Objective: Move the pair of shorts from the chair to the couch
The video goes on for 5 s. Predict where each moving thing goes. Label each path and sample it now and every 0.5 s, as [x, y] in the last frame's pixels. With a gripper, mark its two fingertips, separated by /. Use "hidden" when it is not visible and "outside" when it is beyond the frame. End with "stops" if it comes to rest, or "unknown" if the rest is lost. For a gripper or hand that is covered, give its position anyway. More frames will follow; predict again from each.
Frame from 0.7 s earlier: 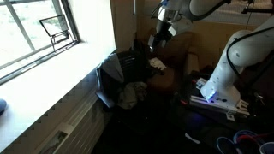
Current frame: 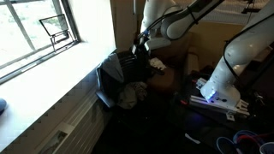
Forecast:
gripper: [148, 54]/[137, 58] [149, 53]/[138, 54] [150, 63]/[140, 65] [156, 69]/[148, 72] [148, 75]/[140, 79] [146, 83]/[139, 89] [145, 88]/[138, 94] [144, 85]/[137, 91] [144, 85]/[137, 90] [145, 86]/[138, 90] [143, 88]/[139, 90]

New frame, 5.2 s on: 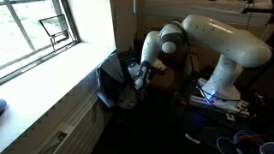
grey shorts: [131, 95] [128, 97] [128, 94] [129, 91] [133, 83] [145, 75] [148, 72] [159, 61] [177, 56] [188, 55] [192, 57]
gripper: [141, 89]/[139, 90] [133, 88]/[133, 88] [132, 79]/[132, 79] [135, 75]/[135, 75] [140, 66]/[139, 66] [154, 52]/[154, 51] [160, 45]/[159, 45] [174, 37]/[174, 36] [191, 33]/[190, 33] [204, 33]/[203, 33] [212, 34]/[212, 33]

